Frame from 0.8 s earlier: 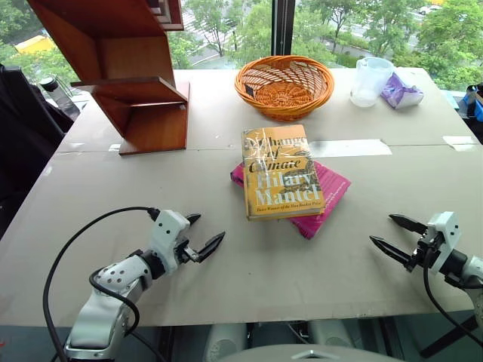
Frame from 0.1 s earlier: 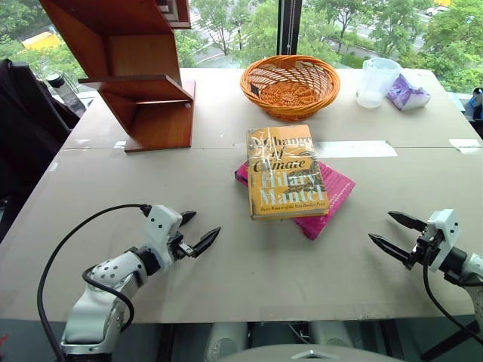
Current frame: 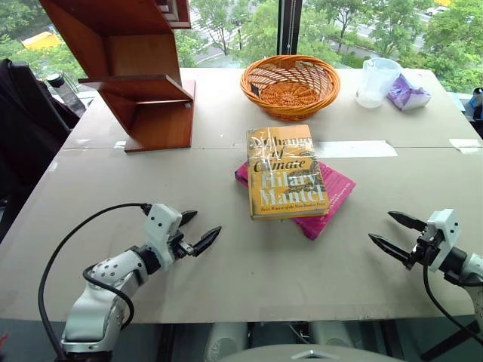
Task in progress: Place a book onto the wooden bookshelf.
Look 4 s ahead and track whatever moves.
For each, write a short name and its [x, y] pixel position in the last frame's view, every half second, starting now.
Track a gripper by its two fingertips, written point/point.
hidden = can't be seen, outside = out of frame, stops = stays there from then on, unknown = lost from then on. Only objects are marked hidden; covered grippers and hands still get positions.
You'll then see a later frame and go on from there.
yellow Hilary Mantel book: [286, 170] [288, 170] [291, 170] [297, 167] [302, 148] [230, 101] [158, 54] [149, 56] [143, 59]
left gripper: [198, 211]/[222, 226] [228, 186]/[245, 194] [272, 205]/[280, 201] [279, 198]/[282, 186] [291, 190]/[295, 184] [198, 125]/[187, 97] [106, 60]/[78, 9] [94, 60]/[65, 7] [85, 63]/[55, 8]
right gripper: [387, 213]/[368, 234] [391, 199]/[374, 230] [394, 203]/[381, 242] [392, 210]/[381, 252] [398, 210]/[387, 254] [404, 161]/[392, 204] [410, 112]/[398, 154] [406, 102]/[396, 143] [400, 100]/[392, 140]

